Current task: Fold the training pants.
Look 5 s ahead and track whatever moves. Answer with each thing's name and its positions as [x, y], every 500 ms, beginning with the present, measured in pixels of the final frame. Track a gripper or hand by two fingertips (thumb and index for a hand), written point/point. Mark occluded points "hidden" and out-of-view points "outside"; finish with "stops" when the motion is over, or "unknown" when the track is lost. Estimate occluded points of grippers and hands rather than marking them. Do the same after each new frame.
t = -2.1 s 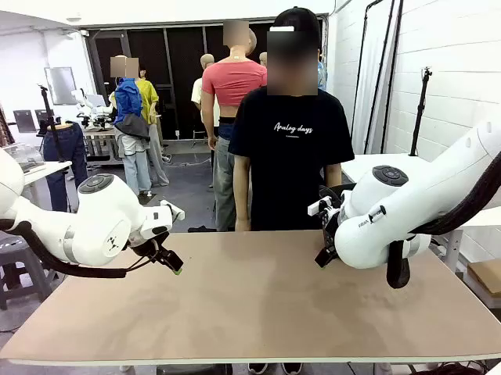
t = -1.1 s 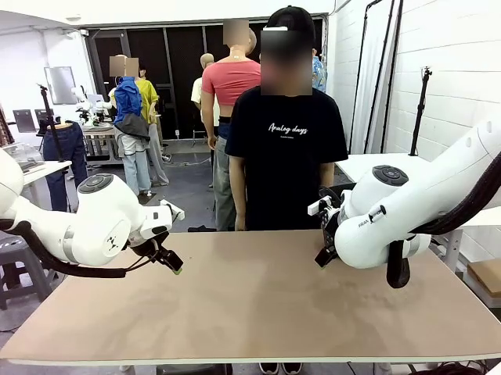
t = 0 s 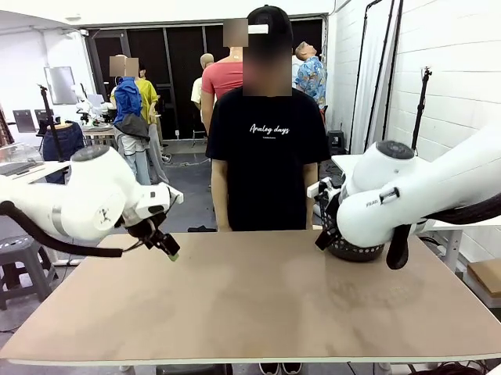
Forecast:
gray training pants: [356, 223] [356, 223] [356, 223] [356, 223] [356, 223] [356, 223] [357, 221] [348, 151] [267, 87] [246, 140] [246, 168]
hand on the left: [233, 245]/[230, 256] [233, 245]/[229, 256] [233, 244]/[229, 255] [270, 212]/[269, 219] [338, 181]/[347, 183] [364, 216]/[373, 217] [365, 209]/[374, 210] [342, 120]/[349, 122] [232, 48]/[240, 48] [228, 123]/[236, 116] [243, 159]/[247, 160]
hand on the right: [305, 239]/[307, 251] [305, 241]/[306, 252] [305, 240]/[307, 252] [310, 238]/[312, 249] [318, 234]/[321, 246] [327, 227]/[331, 238] [328, 227]/[332, 238] [327, 227]/[331, 238] [328, 217]/[331, 229] [284, 155]/[278, 168] [274, 151]/[265, 156]
robot's left gripper: [175, 259]/[154, 247] [173, 225]/[150, 212] [173, 214]/[150, 201] stops
robot's right gripper: [343, 236]/[321, 251] [347, 209]/[323, 224] [351, 198]/[327, 213] stops

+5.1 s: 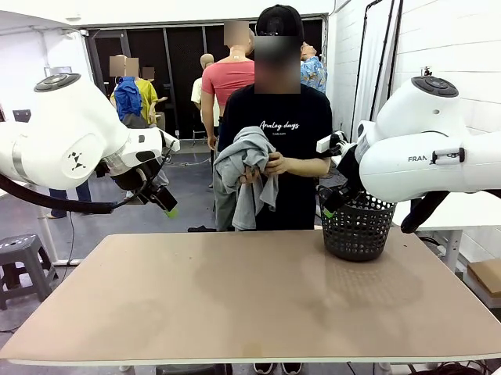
gray training pants: [247, 171] [254, 173] [257, 180] [260, 186] [260, 187] [260, 186] [262, 192] [265, 204] [259, 211] [252, 216] [253, 224]
hand on the left: [245, 162]/[248, 166] [258, 128]/[262, 119] [254, 133]/[259, 126] [250, 138]/[256, 132] [244, 139]/[249, 136] [240, 137]/[246, 133] [253, 138]/[262, 128] [252, 150]/[256, 154] [252, 143]/[253, 148] [238, 150]/[240, 157] [216, 168]/[219, 179]
hand on the right: [274, 154]/[265, 156] [259, 152]/[252, 153] [264, 149]/[258, 150] [269, 147]/[263, 146] [278, 149]/[271, 151] [284, 152]/[276, 158] [271, 145]/[266, 151] [282, 145]/[274, 148] [285, 166]/[277, 170] [288, 171]/[281, 179] [294, 164]/[289, 175]

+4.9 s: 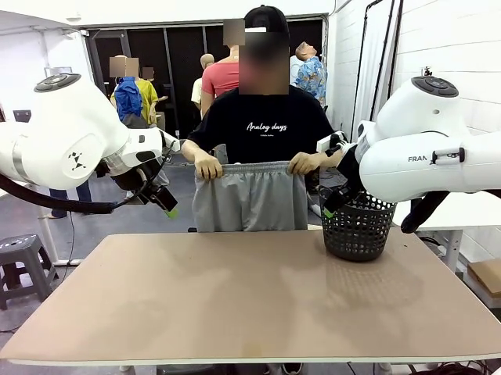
gray training pants: [251, 223] [259, 226] [250, 213] [244, 200] [247, 196] [251, 199] [257, 201] [260, 200] [263, 197] [261, 199] [257, 199]
hand on the left: [218, 165]/[221, 176] [221, 177]/[222, 187] [202, 140]/[200, 153] [186, 104]/[185, 119] [181, 92]/[185, 99] [196, 92]/[206, 88] [228, 96]/[239, 98] [239, 95]/[245, 103] [235, 92]/[238, 101] [247, 101]/[256, 114] [248, 100]/[255, 112]
hand on the right: [293, 161]/[288, 173] [294, 172]/[291, 181] [293, 135]/[290, 147] [290, 99]/[287, 111] [284, 88]/[281, 94] [276, 90]/[269, 102] [267, 94]/[261, 111] [269, 94]/[264, 111] [280, 93]/[272, 110] [271, 93]/[263, 110] [271, 121]/[264, 136]

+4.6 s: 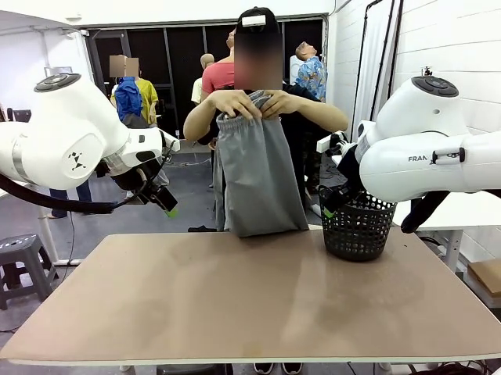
gray training pants: [261, 200] [256, 199] [252, 198] [248, 197] [253, 197] [256, 199] [258, 201] [259, 203] [254, 205] stops
hand on the left: [250, 103]/[261, 117] [247, 99]/[254, 111] [244, 94]/[248, 104] [240, 90]/[241, 98] [253, 93]/[253, 102] [260, 95]/[261, 106] [249, 101]/[248, 114] [239, 106]/[237, 120] [256, 105]/[259, 117] [254, 108]/[254, 123] [259, 103]/[257, 119]
hand on the right: [268, 93]/[261, 110] [271, 128]/[265, 142] [275, 162]/[270, 174] [279, 197]/[274, 205] [286, 159]/[280, 165] [283, 123]/[276, 129] [275, 105]/[266, 115] [276, 104]/[267, 119] [268, 98]/[259, 112] [269, 102]/[262, 113] [291, 140]/[287, 152]

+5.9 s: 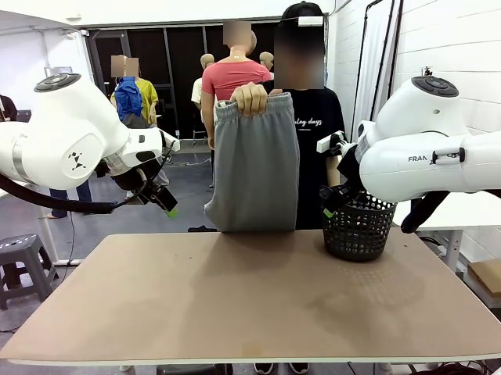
gray training pants: [255, 197] [259, 194] [264, 199] [265, 208] [265, 212] [266, 215] [267, 216] [268, 217] stops
hand on the left: [268, 95]/[262, 112] [272, 89]/[265, 109] [282, 95]/[274, 115] [296, 105]/[275, 131] [284, 119]/[274, 139] [277, 129]/[274, 145] [280, 131]/[277, 147] [282, 134]/[280, 149] [282, 137]/[280, 152] [283, 139]/[280, 154] [286, 139]/[284, 153]
hand on the right: [329, 209]/[333, 220] [328, 207]/[331, 219] [326, 210]/[329, 222] [325, 214]/[328, 225] [323, 215]/[326, 227] [323, 216]/[326, 228] [323, 217]/[327, 228] [324, 217]/[327, 229] stops
robot's left gripper: [173, 214]/[150, 201] [173, 214]/[150, 201] [173, 214]/[150, 201] [173, 214]/[150, 201] [173, 214]/[150, 201] [175, 215]/[156, 198] [171, 223]/[166, 201] [171, 223]/[166, 200] [169, 229]/[168, 206] [176, 225]/[179, 201] [192, 221]/[196, 196]
robot's right gripper: [351, 199]/[328, 214] [351, 199]/[328, 214] [351, 199]/[328, 214] [351, 199]/[328, 214] [351, 199]/[328, 214] [361, 191]/[345, 211] [359, 190]/[356, 214] [359, 190]/[356, 214] [357, 191]/[355, 215] [352, 199]/[353, 223] [338, 201]/[340, 223]

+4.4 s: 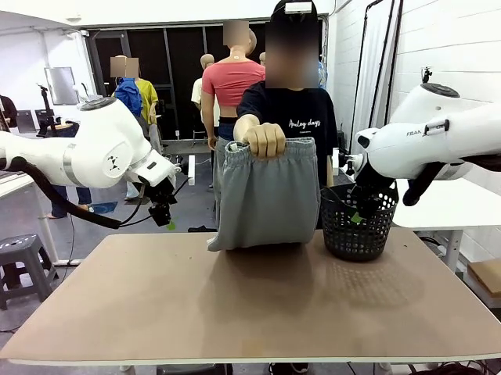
hand on the left: [282, 139]/[279, 155] [286, 139]/[283, 153] [288, 141]/[286, 154] [291, 141]/[289, 154] [293, 141]/[291, 154] [293, 141]/[291, 155] [292, 141]/[290, 155] stops
robot's left gripper: [174, 227]/[176, 203] [188, 222]/[192, 197] [205, 219]/[209, 194] [217, 213]/[219, 188] [222, 214]/[222, 190] [230, 213]/[230, 189] [240, 217]/[242, 194] [244, 211]/[245, 190] [250, 205]/[250, 184] [255, 202]/[253, 183] [259, 194]/[258, 175]
robot's right gripper: [354, 198]/[354, 221] [342, 202]/[343, 225] [323, 201]/[327, 223] [314, 204]/[320, 224] [313, 202]/[318, 222] [305, 201]/[310, 222] [299, 201]/[306, 223] [295, 192]/[302, 213] [288, 184]/[296, 206] [284, 176]/[292, 197] [284, 175]/[290, 194]

